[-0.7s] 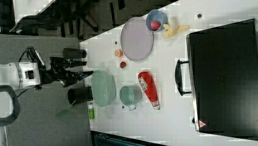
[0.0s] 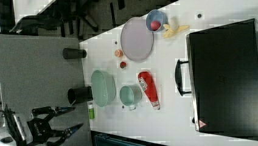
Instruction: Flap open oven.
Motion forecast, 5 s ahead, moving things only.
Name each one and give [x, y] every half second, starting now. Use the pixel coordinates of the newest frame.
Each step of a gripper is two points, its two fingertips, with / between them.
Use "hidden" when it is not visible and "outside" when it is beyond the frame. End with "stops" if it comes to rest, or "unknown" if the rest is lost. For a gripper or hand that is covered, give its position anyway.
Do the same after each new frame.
blue oven door with black handle: [190, 77] [190, 77] [190, 77] [190, 77] [190, 77] [190, 77] [189, 77] [187, 77] [182, 76] stops
black robot gripper: [75, 108]/[83, 124] [96, 102]/[102, 112] [118, 96]/[121, 100] [151, 91]/[151, 94] [183, 85]/[181, 87] [187, 83]/[185, 85] [187, 82]/[184, 83] [183, 81]/[180, 81] [175, 79]/[173, 80] [174, 82]/[172, 82] [145, 79]/[144, 81]

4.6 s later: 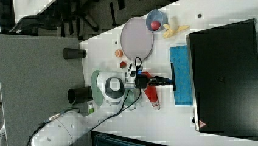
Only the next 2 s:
black robot gripper: [174, 82]/[172, 83] [141, 79]/[141, 81] [108, 76]/[109, 78] [79, 74]/[81, 78] [79, 79]/[81, 84]

